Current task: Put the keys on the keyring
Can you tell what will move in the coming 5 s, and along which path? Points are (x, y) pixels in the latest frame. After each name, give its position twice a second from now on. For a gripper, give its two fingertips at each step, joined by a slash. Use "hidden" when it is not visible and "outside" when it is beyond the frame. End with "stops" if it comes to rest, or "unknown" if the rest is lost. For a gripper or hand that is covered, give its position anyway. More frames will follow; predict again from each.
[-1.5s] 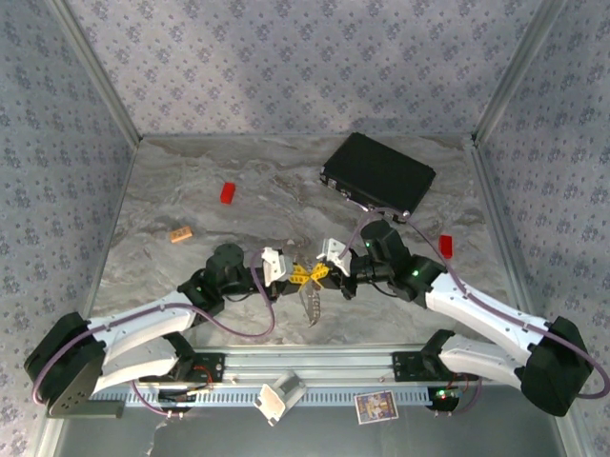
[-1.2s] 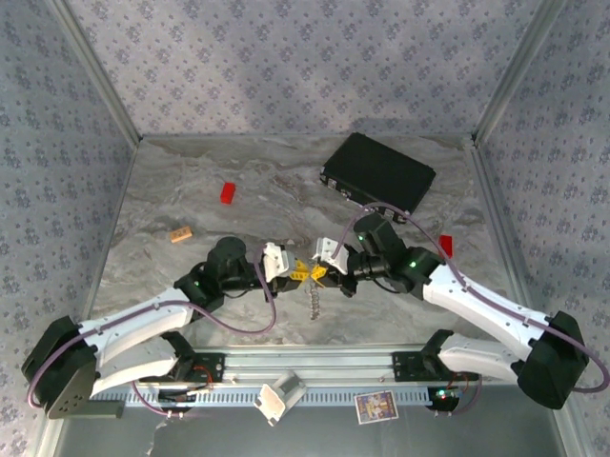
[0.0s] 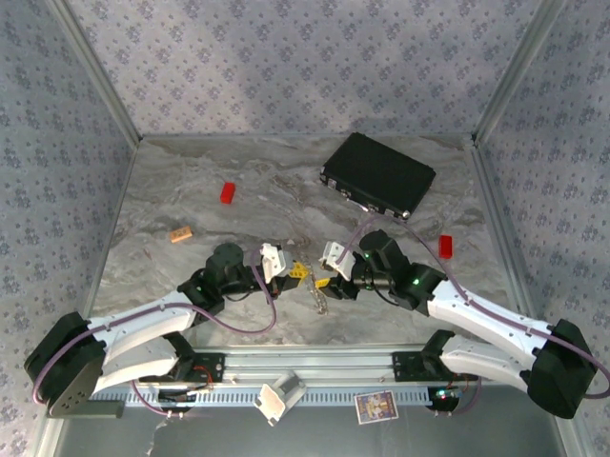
robot's right gripper: (317, 282)/(322, 268) (314, 282)/(319, 267) (316, 273)/(317, 269) (314, 276)/(314, 276) (322, 279)/(325, 268) (314, 281)/(316, 272) (312, 281)/(313, 274) (313, 284)/(314, 277) stops

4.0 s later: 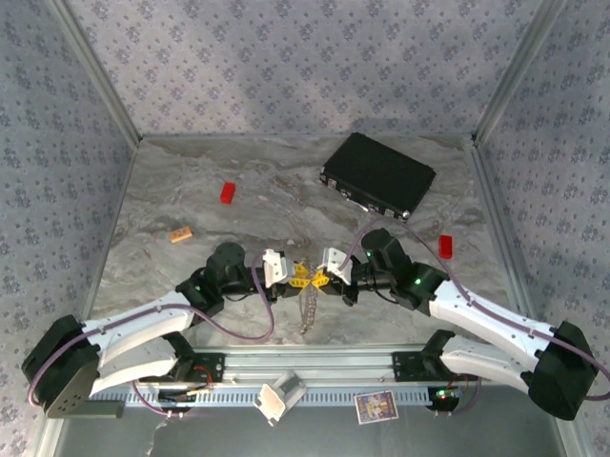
metal plate with keyrings: (309, 297) (311, 296) (312, 293) (313, 289) stops
robot's right gripper: (314, 281)/(314, 281) (315, 281)/(315, 281) (313, 281)/(313, 280) (321, 282)/(324, 270) (315, 281)/(316, 275) (314, 284)/(315, 275) (315, 283)/(316, 275) (313, 279)/(313, 279) (314, 278)/(314, 278) (310, 281)/(310, 281) (315, 280)/(317, 272)

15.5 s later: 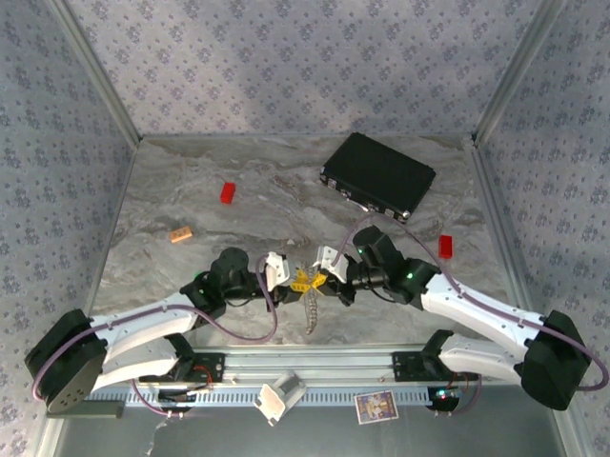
robot's right gripper: (313, 284)/(313, 284) (314, 286)/(314, 282) (315, 285)/(316, 278) (315, 282)/(315, 282) (314, 284)/(314, 284) (319, 287)/(323, 272) (316, 290)/(318, 283) (316, 286)/(316, 286) (315, 292)/(317, 282) stops

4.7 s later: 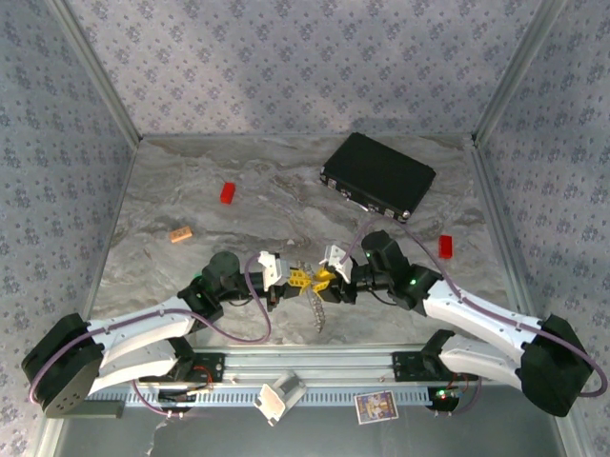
metal plate with keyrings: (313, 296) (310, 297) (308, 290) (309, 291) (309, 288) (301, 285) (260, 274) (295, 285) (297, 284) (301, 282) (304, 281)
key with red tag: (314, 284) hidden (313, 280) (314, 278) (314, 274) (314, 271) hidden hidden hidden hidden (340, 284)
robot's left gripper: (310, 281)/(310, 281) (310, 279)/(310, 279) (309, 277)/(309, 277) (307, 279)/(307, 279) (306, 271)/(310, 285) (254, 229)/(272, 239) (202, 232)/(223, 229) (208, 235)/(228, 232) (215, 236)/(235, 236) (233, 241)/(252, 243) (256, 256)/(272, 258)
robot's right gripper: (313, 289)/(315, 279) (311, 291)/(314, 280) (314, 281)/(314, 279) (318, 279)/(318, 279) (322, 276)/(322, 276) (307, 274)/(307, 274) (279, 263)/(279, 263) (327, 276)/(327, 276) (344, 287)/(345, 281) (336, 266)/(347, 251) (339, 267)/(353, 267)

